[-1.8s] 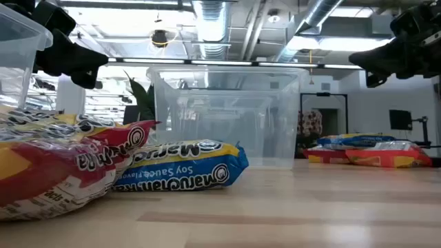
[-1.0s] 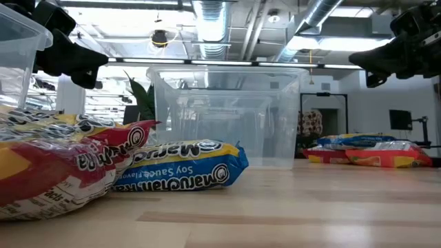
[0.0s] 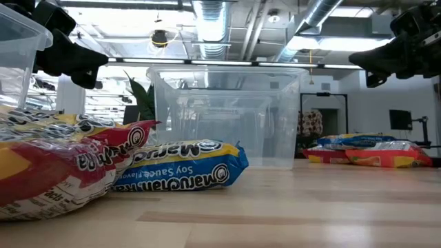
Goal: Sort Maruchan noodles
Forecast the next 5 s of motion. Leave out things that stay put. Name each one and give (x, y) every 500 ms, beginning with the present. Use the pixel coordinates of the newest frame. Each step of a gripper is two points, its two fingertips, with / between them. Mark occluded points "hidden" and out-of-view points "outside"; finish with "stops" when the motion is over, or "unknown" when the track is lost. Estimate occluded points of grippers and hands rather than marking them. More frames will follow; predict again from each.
blue soy sauce ramen packet: (355, 142) (355, 142) (355, 142) (355, 142) (355, 142) (355, 142) (355, 142) (355, 142) (352, 143) (349, 132) (324, 83)
robot's right gripper: (351, 62)/(350, 63) (351, 62)/(350, 63) (351, 62)/(350, 63) (351, 62)/(350, 63) (351, 62)/(350, 63) (343, 17)/(342, 20) (337, 97)/(343, 98) (343, 126)/(359, 124) (347, 141)/(359, 139) (346, 128)/(346, 128) (321, 78)/(321, 78)

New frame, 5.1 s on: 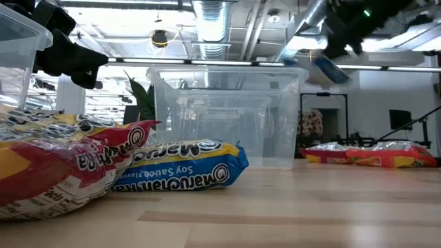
blue soy sauce ramen packet: (318, 71) (258, 69) (230, 90) (220, 114) (214, 129) stops
orange chicken ramen packet: (391, 155) (391, 155) (391, 155) (391, 155) (391, 155) (392, 155) (393, 152) (374, 123) (305, 58) (253, 39) (253, 113)
robot's right gripper: (310, 61)/(310, 61) (251, 55)/(252, 55) (239, 68)/(243, 70) (295, 63)/(299, 70) (359, 123)/(368, 126) (361, 147)/(371, 143) (374, 162)/(376, 158) (360, 97)/(360, 97) (302, 28)/(302, 28) (257, 7)/(257, 7) (251, 38)/(252, 40)

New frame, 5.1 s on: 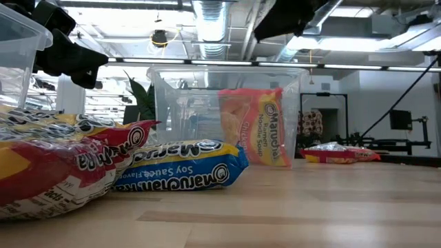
red ramen packet: (330, 154) (330, 154) (330, 154) (330, 154) (331, 154) (320, 115) (270, 31) (193, 8) (117, 8) (72, 4) (35, 2)
robot's right gripper: (256, 34)/(257, 38) (323, 77)/(336, 79) (328, 123)/(346, 125) (321, 141)/(339, 143) (323, 149)/(333, 150) (316, 100)/(316, 100) (263, 12)/(263, 12) outside outside outside outside

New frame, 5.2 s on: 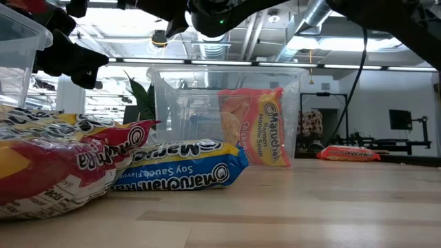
robot's left gripper: (107, 61)/(107, 61) (107, 60)/(107, 60) (107, 61)/(107, 61) (107, 61)/(107, 61) (107, 61)/(107, 61) (107, 61)/(107, 61) (107, 61)/(107, 61) (110, 60)/(110, 60) (124, 71)/(124, 67) (133, 108)/(142, 106) (132, 133)/(142, 132)
robot's right gripper: outside outside outside outside (199, 41)/(191, 56) (254, 46)/(254, 53) (289, 63)/(292, 70) (285, 41)/(287, 52) (281, 32)/(284, 43) (272, 48)/(277, 60) (266, 52)/(271, 66)

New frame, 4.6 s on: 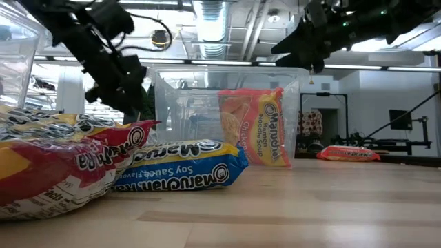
blue soy sauce ramen packet: hidden hidden hidden (131, 111) (145, 78) (184, 80) (206, 98) (203, 123) stops
robot's left gripper: (134, 114)/(144, 112) (132, 136)/(143, 136) (134, 140)/(134, 140) (135, 94)/(135, 94) (151, 46)/(151, 46) (197, 43)/(197, 43) (208, 56)/(211, 57) (190, 53)/(196, 53) (144, 73)/(146, 69) (92, 107)/(98, 107) (82, 132)/(89, 135)
robot's right gripper: (271, 52)/(275, 64) (266, 49)/(270, 63) (266, 39)/(269, 55) (266, 39)/(269, 55) (265, 35)/(269, 51) (265, 35)/(269, 52) (265, 36)/(269, 52) (265, 38)/(269, 54) stops

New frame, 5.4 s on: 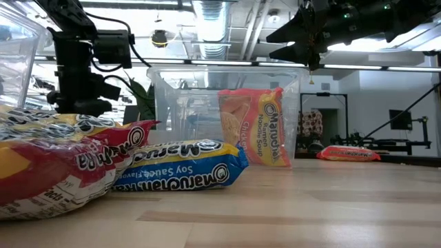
red ramen packet: hidden hidden hidden hidden hidden hidden hidden hidden (125, 110) (115, 67) (104, 24)
robot's left gripper: (79, 137)/(85, 140) (96, 126)/(96, 126) (108, 107)/(108, 107) (115, 126)/(119, 128) (110, 128)/(118, 133) (110, 128)/(120, 133) (108, 139)/(118, 144) (113, 139)/(113, 139) (127, 93)/(127, 93) (138, 53)/(138, 53) outside

